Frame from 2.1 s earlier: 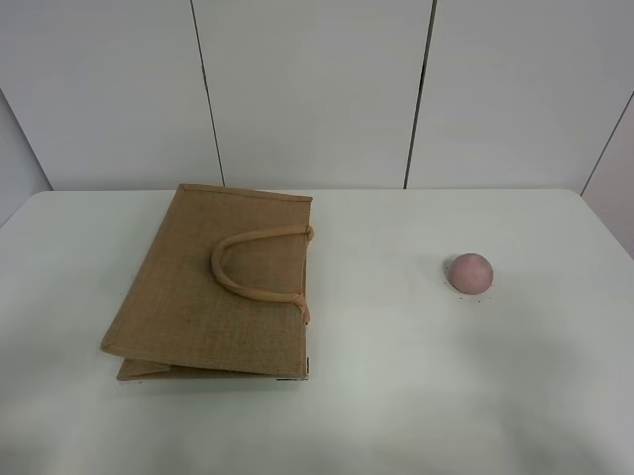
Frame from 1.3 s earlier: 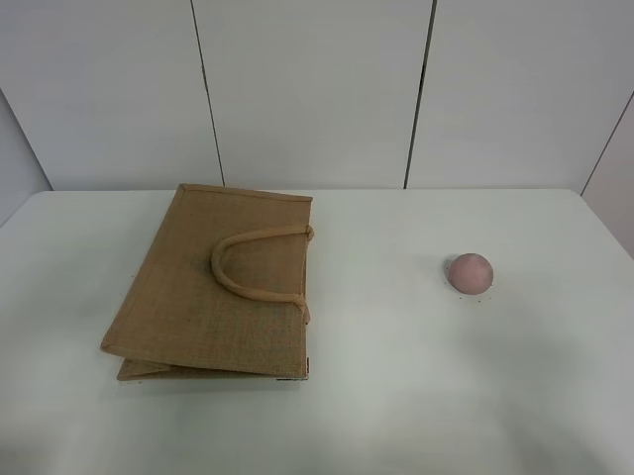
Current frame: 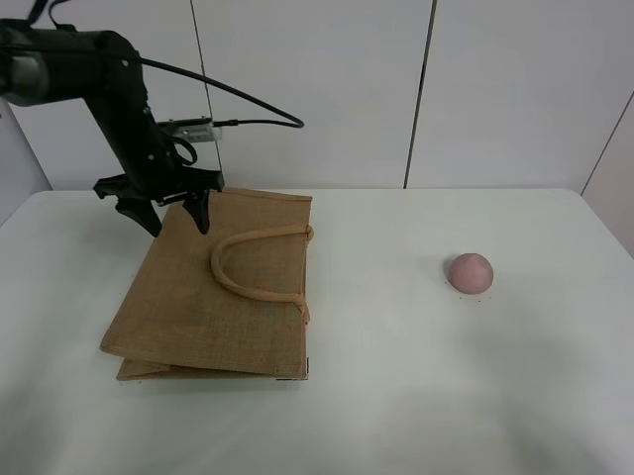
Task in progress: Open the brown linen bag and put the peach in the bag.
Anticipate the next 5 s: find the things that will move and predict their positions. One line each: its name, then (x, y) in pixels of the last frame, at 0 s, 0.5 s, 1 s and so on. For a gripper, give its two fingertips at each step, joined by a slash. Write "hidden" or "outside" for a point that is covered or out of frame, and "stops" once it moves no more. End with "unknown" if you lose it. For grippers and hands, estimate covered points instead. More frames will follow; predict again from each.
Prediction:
brown linen bag: (220, 284) (220, 284) (220, 285) (221, 288) (221, 284) (219, 265) (216, 247) (234, 238) stops
left gripper: (157, 237)/(205, 234) (191, 258)/(236, 257) (202, 267)/(243, 266) (207, 278)/(239, 279) (214, 252)/(221, 253) (190, 153)/(197, 155) (166, 54)/(173, 56) (161, 42)/(168, 44) stops
right gripper: outside outside outside outside outside outside outside outside outside (536, 291)/(605, 294) (477, 265)/(539, 263)

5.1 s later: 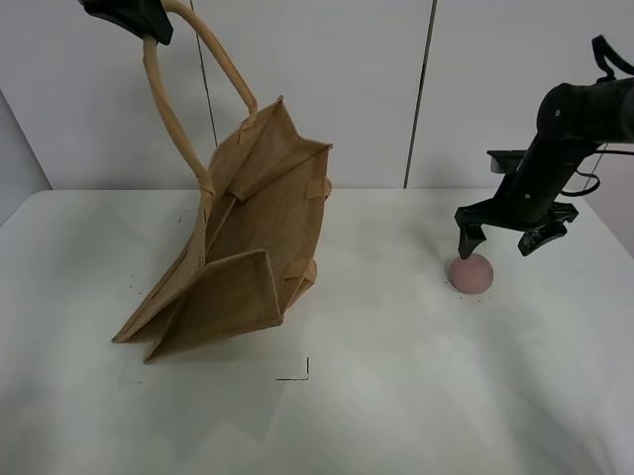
pink peach: (471, 273) (471, 273) (471, 273) (471, 273) (471, 273) (473, 276) (451, 202) (381, 189) (289, 209) (234, 229) (229, 248)
right gripper: (463, 258)/(523, 255) (451, 270)/(508, 268) (442, 271)/(496, 265) (442, 273)/(496, 266) (443, 280)/(499, 275) (461, 279)/(484, 270) (441, 205)/(458, 194) (366, 193)/(381, 184) (269, 216)/(281, 208) (209, 242)/(219, 233) (211, 247)/(234, 249)

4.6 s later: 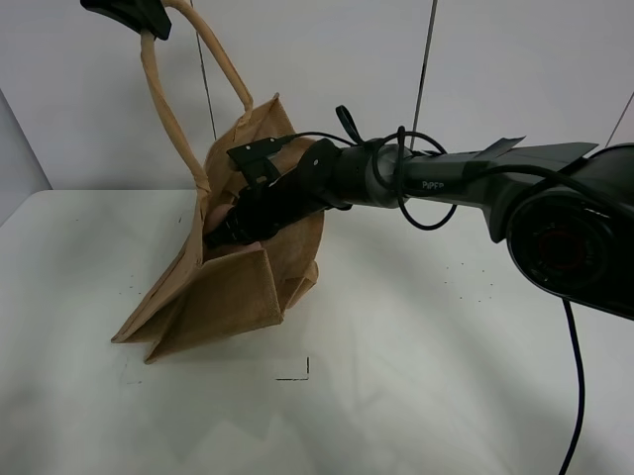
pink peach: (233, 232) (228, 251) stops
right gripper: (208, 245)/(218, 237) (212, 247)/(236, 251) (267, 228)/(322, 204) (340, 213)/(396, 196) (412, 197)/(470, 188) (472, 208)/(537, 203) (517, 252)/(596, 245) (586, 352)/(622, 347) (631, 418)/(632, 416) outside outside

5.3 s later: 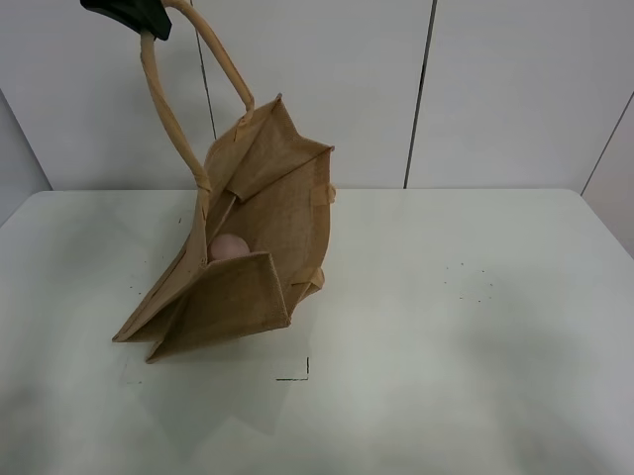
brown linen bag: (241, 237) (241, 237) (242, 238) (261, 273) (261, 286) stops
left gripper: (160, 39)/(167, 40) (160, 39)/(167, 40) (161, 41)/(168, 42) (227, 140)/(235, 141) (251, 219)/(265, 220) (229, 220)/(267, 218) (173, 204)/(214, 201) (118, 188)/(162, 183) outside outside outside

